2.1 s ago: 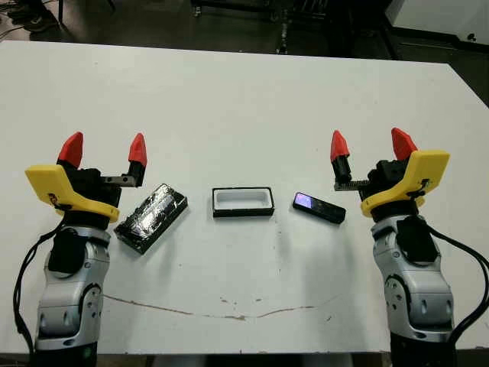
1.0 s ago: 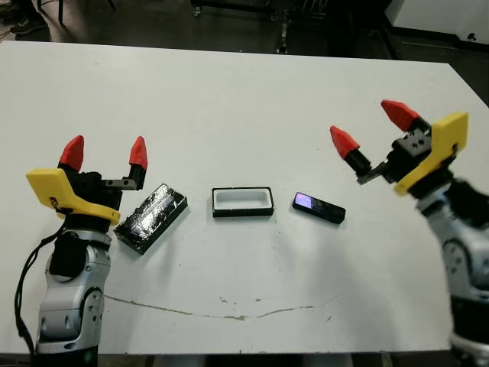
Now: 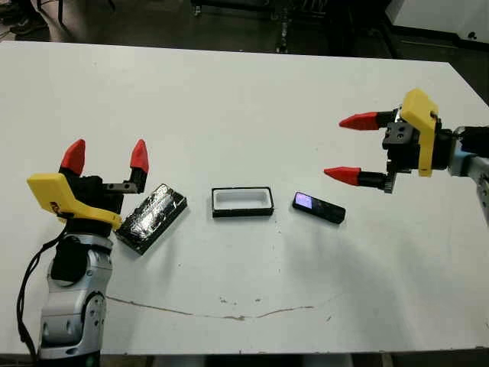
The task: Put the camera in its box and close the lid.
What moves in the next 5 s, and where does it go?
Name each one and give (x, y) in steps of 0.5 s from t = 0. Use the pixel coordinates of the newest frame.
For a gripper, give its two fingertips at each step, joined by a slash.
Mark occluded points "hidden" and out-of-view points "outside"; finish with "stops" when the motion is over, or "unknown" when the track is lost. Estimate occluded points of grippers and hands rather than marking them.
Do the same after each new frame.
small black camera: (319, 208) (319, 208) (319, 208) (319, 208) (318, 208) (317, 210) (316, 211) (303, 205) (275, 189) (246, 173) (249, 179)
right gripper: (323, 171)/(338, 125) (316, 190)/(327, 144) (312, 209)/(321, 165) (311, 222)/(319, 180) (309, 228)/(316, 187) (308, 225)/(315, 194) (308, 223)/(314, 200) (297, 215)/(302, 197) (271, 200)/(273, 181) (246, 184)/(244, 164) (250, 190)/(247, 171)

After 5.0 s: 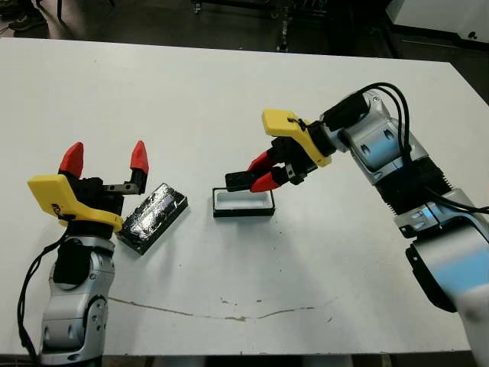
small black camera: (249, 179) (247, 190) (244, 197) (244, 195) (243, 194) (242, 196) (240, 197) (238, 198) (239, 198) (242, 198) (243, 198)
right gripper: (250, 190)/(247, 171) (248, 200)/(244, 182) (245, 208)/(241, 188) (243, 205)/(240, 187) (243, 204)/(240, 186) (243, 205)/(239, 187) (241, 206)/(238, 187) (237, 206)/(234, 187) (238, 206)/(233, 185) (241, 207)/(231, 173) (241, 178)/(235, 136)

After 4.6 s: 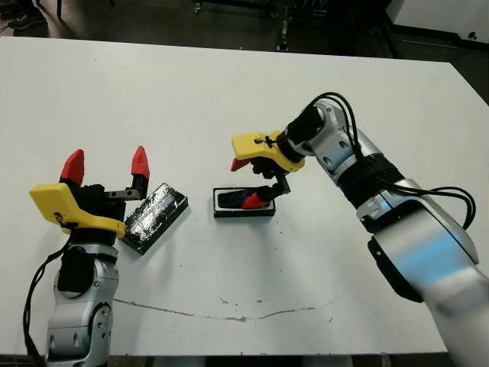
left gripper: (82, 149)/(141, 146) (83, 149)/(142, 146) (84, 150)/(143, 146) (85, 150)/(144, 147) (87, 150)/(145, 147) (87, 150)/(146, 147) (88, 150)/(146, 148) (88, 151)/(147, 148) (87, 150)/(146, 148) (80, 131)/(145, 145) (110, 139)/(160, 172)
right gripper: (241, 207)/(231, 171) (241, 170)/(236, 127) (241, 133)/(242, 83) (257, 123)/(277, 87) (269, 136)/(280, 121) (266, 157)/(272, 149) (260, 180)/(264, 174) (255, 199)/(258, 196) (281, 166)/(284, 163) (328, 127)/(332, 124) (338, 129)/(342, 127)

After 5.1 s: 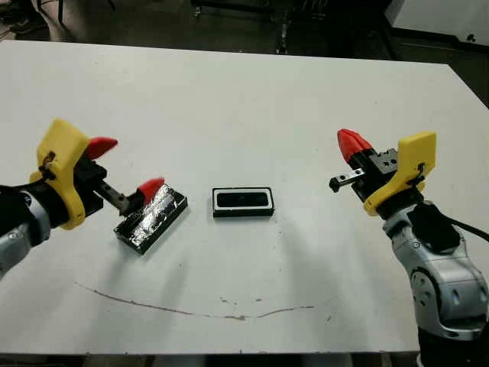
glossy black box lid: (151, 219) (151, 219) (151, 219) (151, 219) (151, 219) (151, 219) (151, 219) (151, 219) (153, 218) (155, 202) (171, 148)
left gripper: (118, 141)/(164, 179) (147, 184)/(183, 218) (150, 189)/(186, 223) (150, 192)/(186, 225) (141, 190)/(179, 221) (137, 193)/(174, 223) (136, 206)/(171, 235) (138, 211)/(170, 239) (138, 210)/(167, 235) (139, 194)/(165, 217) (153, 139)/(178, 167)
right gripper: (338, 131)/(342, 129) (334, 136)/(338, 133) (332, 139)/(336, 136) (330, 141)/(334, 138) (328, 142)/(332, 139) (328, 145)/(332, 143) stops

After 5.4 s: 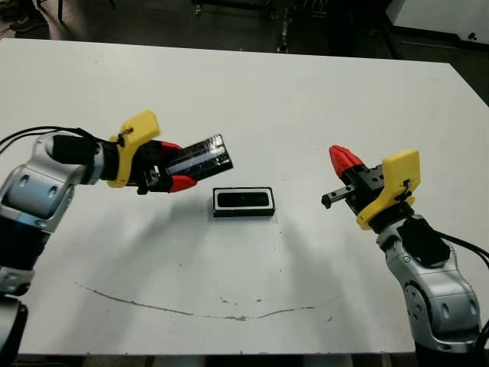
glossy black box lid: (196, 161) (208, 178) (212, 188) (216, 192) (219, 193) (222, 194) (224, 196) (226, 197) (233, 197) (242, 198) (249, 199)
left gripper: (183, 149)/(197, 182) (197, 164)/(207, 197) (201, 174)/(210, 207) (207, 178)/(214, 211) (209, 179)/(216, 212) (212, 179)/(219, 213) (214, 180)/(221, 214) (217, 182)/(224, 215) (223, 183)/(231, 215) (233, 184)/(240, 217) (240, 184)/(247, 218)

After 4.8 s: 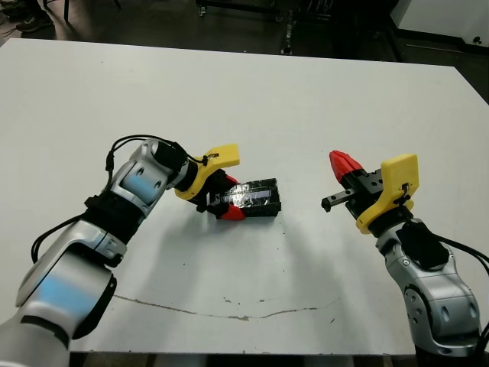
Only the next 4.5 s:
left gripper: (239, 184)/(245, 218) (242, 184)/(248, 219) (254, 179)/(260, 222) (248, 179)/(252, 224) (236, 181)/(238, 226) (227, 164)/(235, 201) (218, 142)/(234, 168) (209, 120)/(234, 136) (244, 167)/(251, 173) (247, 184)/(249, 187)

